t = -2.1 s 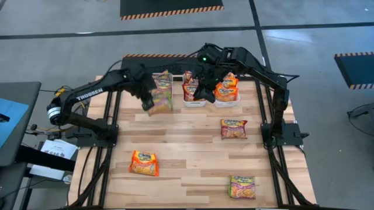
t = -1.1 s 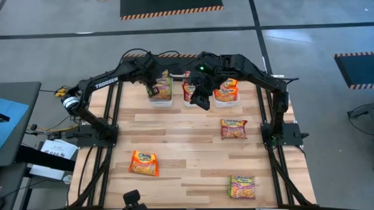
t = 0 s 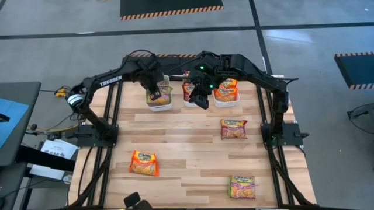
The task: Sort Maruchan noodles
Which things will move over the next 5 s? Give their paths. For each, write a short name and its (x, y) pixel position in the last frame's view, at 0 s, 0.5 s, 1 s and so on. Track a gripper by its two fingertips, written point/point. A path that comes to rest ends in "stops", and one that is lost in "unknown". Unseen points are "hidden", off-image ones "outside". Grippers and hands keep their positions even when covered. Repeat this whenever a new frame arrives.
robot's left gripper: (155, 88)/(157, 91) (157, 95)/(158, 98) (157, 100)/(158, 102) (156, 101)/(157, 104) (156, 99)/(157, 101) (154, 99)/(156, 102) (156, 92)/(157, 93) (155, 89)/(156, 91) (160, 101)/(159, 102) (153, 108)/(153, 110) (154, 109)/(153, 111)
robot's right gripper: (189, 102)/(190, 97) (191, 103)/(192, 98) (191, 103)/(192, 99) (191, 103)/(192, 98) (190, 103)/(191, 98) (190, 102)/(191, 98) (190, 101)/(191, 97) (193, 103)/(194, 98) (208, 112)/(209, 108) (220, 128)/(222, 125) (227, 143)/(230, 141)

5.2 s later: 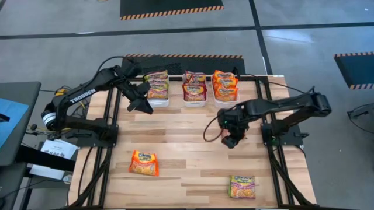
dark red noodle packet: (234, 129) (234, 129) (234, 129) (234, 129) (234, 129) (234, 129) (233, 129) (226, 124) (206, 103) (199, 98) (197, 96)
robot's left gripper: (153, 111)/(153, 112) (154, 111)/(153, 112) (155, 107)/(155, 109) (155, 106)/(155, 107) (154, 104)/(155, 106) (155, 102)/(156, 104) stops
robot's right gripper: (229, 149)/(232, 146) (227, 154)/(231, 148) (228, 136)/(231, 131) (231, 123)/(233, 116) (235, 124)/(237, 119) (237, 127)/(239, 122) (238, 126)/(238, 126) (231, 121)/(231, 121) (211, 101)/(211, 101) (202, 82)/(202, 82) (200, 88)/(200, 88)

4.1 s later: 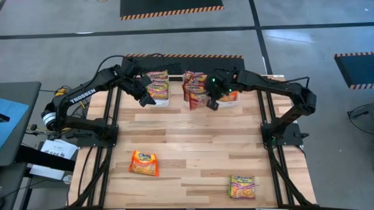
dark red noodle packet: (201, 99) (199, 97) (197, 95) (195, 94) (194, 94) (195, 94) (194, 94) (194, 94) (193, 94) (192, 93) (193, 96)
robot's right gripper: (207, 95)/(207, 95) (201, 83)/(201, 83) (199, 88)/(199, 88) (197, 93)/(197, 93) (195, 93)/(196, 93) (197, 95)/(200, 91) (199, 103)/(202, 100) (201, 105)/(204, 102) (199, 102)/(202, 100) stops

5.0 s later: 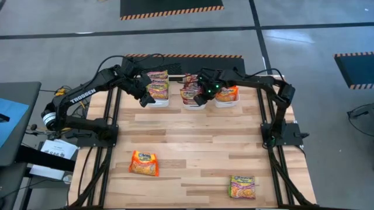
orange noodle packet: (144, 163) (144, 163) (144, 163) (144, 163) (144, 163) (144, 163) (144, 163) (144, 164) (144, 166) (147, 167) (154, 166)
robot's left gripper: (154, 100)/(155, 101) (152, 98)/(154, 100) (144, 115)/(146, 116) (142, 127)/(142, 129) (140, 136)/(141, 140) (141, 145)/(141, 149) (143, 148)/(143, 152) (144, 150)/(143, 155) (144, 156)/(143, 161) (145, 162)/(145, 162) (152, 160)/(152, 160)
robot's right gripper: (199, 103)/(203, 101) (198, 108)/(202, 107) (193, 101)/(195, 98) (191, 110)/(193, 107) (188, 128)/(190, 125) (187, 134)/(190, 131) (187, 133)/(190, 130) (187, 133)/(190, 130) (187, 136)/(190, 132) (187, 136)/(190, 132) (192, 153)/(194, 149)

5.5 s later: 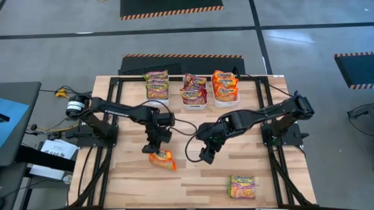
orange noodle packet: (162, 159) (178, 140) (183, 130) (185, 128) (189, 125) (199, 121) (208, 116) (217, 111) (220, 102) (223, 93) (223, 93)
robot's left gripper: (159, 153)/(159, 153) (174, 137)/(174, 137) (178, 127)/(178, 127) (180, 126)/(180, 126) (186, 123)/(186, 123) (186, 123)/(186, 124) (186, 121)/(185, 126) (185, 111)/(185, 115) (188, 100)/(187, 105) (187, 90)/(188, 94) (185, 85)/(186, 89)
robot's right gripper: (201, 160)/(203, 156) (209, 152)/(212, 146) (201, 141)/(204, 134) (191, 130)/(195, 122) (191, 129)/(194, 123) (193, 126)/(193, 126) (197, 129)/(197, 129) (218, 112)/(219, 111) (229, 89)/(229, 89) (229, 90)/(229, 89) (224, 94)/(224, 94)

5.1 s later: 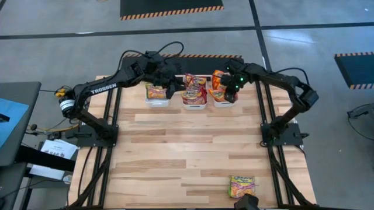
robot's left gripper: (185, 84)/(186, 88) (184, 83)/(185, 87) (183, 81)/(184, 86) (178, 78)/(178, 82) (173, 87)/(173, 91) (171, 103)/(170, 107) (169, 112)/(167, 116) stops
robot's right gripper: (224, 95)/(225, 94) (227, 100)/(229, 96) (226, 96)/(230, 91) (228, 92)/(232, 86) (238, 121)/(243, 115) (246, 155)/(250, 148) (249, 176)/(251, 167) (240, 185)/(243, 175) (240, 181)/(242, 172) (242, 183)/(244, 175) (241, 180)/(242, 177)

